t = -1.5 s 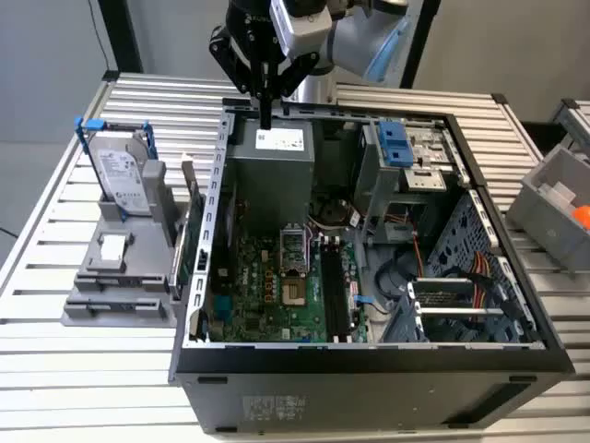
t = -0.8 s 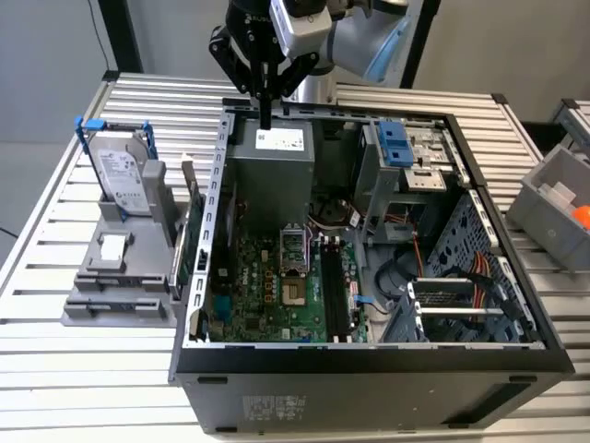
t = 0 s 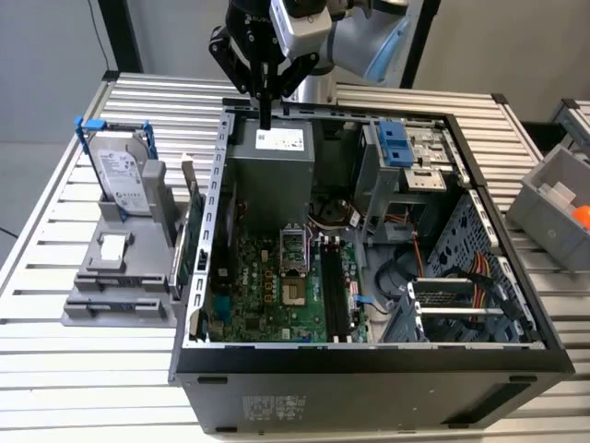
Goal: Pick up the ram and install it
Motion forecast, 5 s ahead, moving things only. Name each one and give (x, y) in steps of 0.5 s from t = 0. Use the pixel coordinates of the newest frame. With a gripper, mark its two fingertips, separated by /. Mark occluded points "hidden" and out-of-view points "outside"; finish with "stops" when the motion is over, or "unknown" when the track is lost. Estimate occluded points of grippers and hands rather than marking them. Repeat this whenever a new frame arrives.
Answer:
black two-finger gripper: (263, 128)/(268, 128) (258, 128)/(264, 128) (254, 128)/(259, 128) (250, 128)/(255, 128) (245, 128)/(251, 128) (237, 128)/(243, 128) (228, 128)/(233, 128) (216, 127)/(222, 127) (209, 127)/(214, 127) (202, 127)/(208, 127) (195, 126)/(201, 126)

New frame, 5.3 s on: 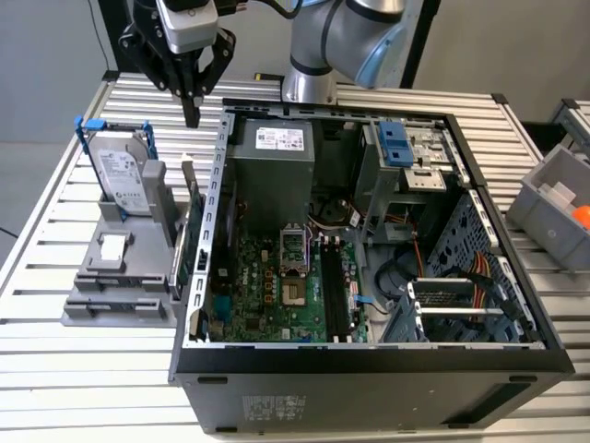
black two-finger gripper: (189, 126)/(195, 126) (179, 126)/(185, 126) (172, 126)/(178, 126) (166, 126)/(171, 126) (159, 126)/(165, 126) (153, 126)/(158, 126) (147, 126)/(152, 126) (144, 126)/(149, 126) (141, 125)/(147, 125) (139, 125)/(144, 125) (136, 125)/(141, 125)

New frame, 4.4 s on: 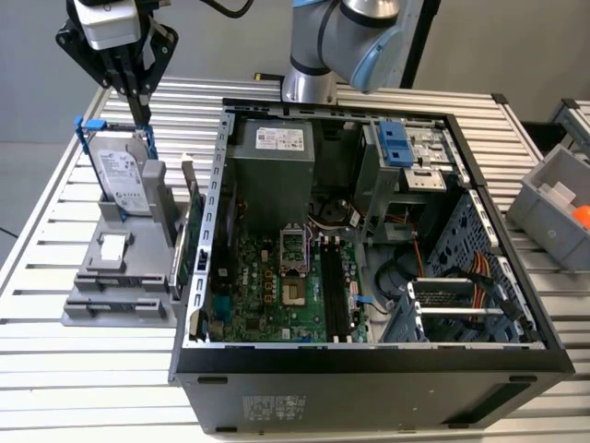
black two-finger gripper: (139, 125)/(145, 125) (136, 125)/(142, 125) (133, 125)/(139, 125) (130, 125)/(136, 125) (127, 125)/(133, 125) (124, 125)/(130, 125) (121, 125)/(126, 125) (117, 125)/(123, 125) (114, 125)/(120, 125) stops

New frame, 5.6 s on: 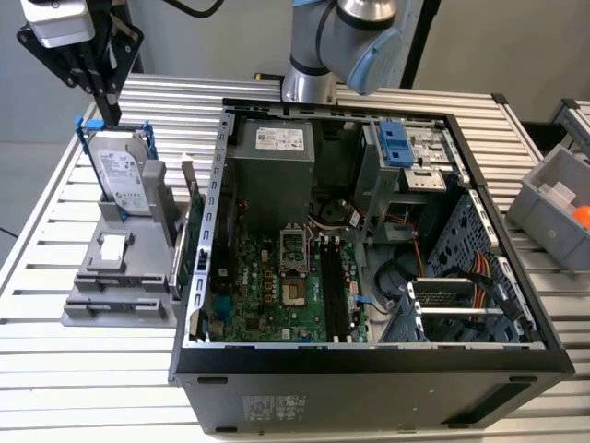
black two-finger gripper: (109, 125)/(114, 125) (108, 125)/(113, 125) (106, 125)/(112, 125) (104, 126)/(109, 126) (100, 129)/(106, 129) (95, 135)/(101, 135) (90, 140)/(96, 140) (86, 144)/(92, 144) (82, 149)/(88, 149) (78, 154)/(84, 154) (74, 161)/(80, 161)

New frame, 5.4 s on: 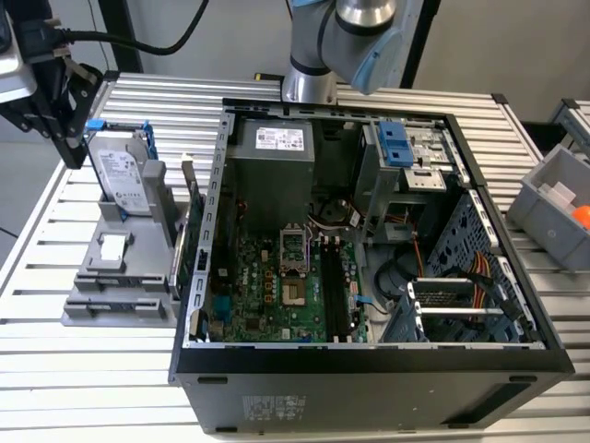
black two-finger gripper: (71, 167)/(77, 167) (68, 176)/(74, 176) (65, 182)/(71, 182) (64, 184)/(70, 184) stops

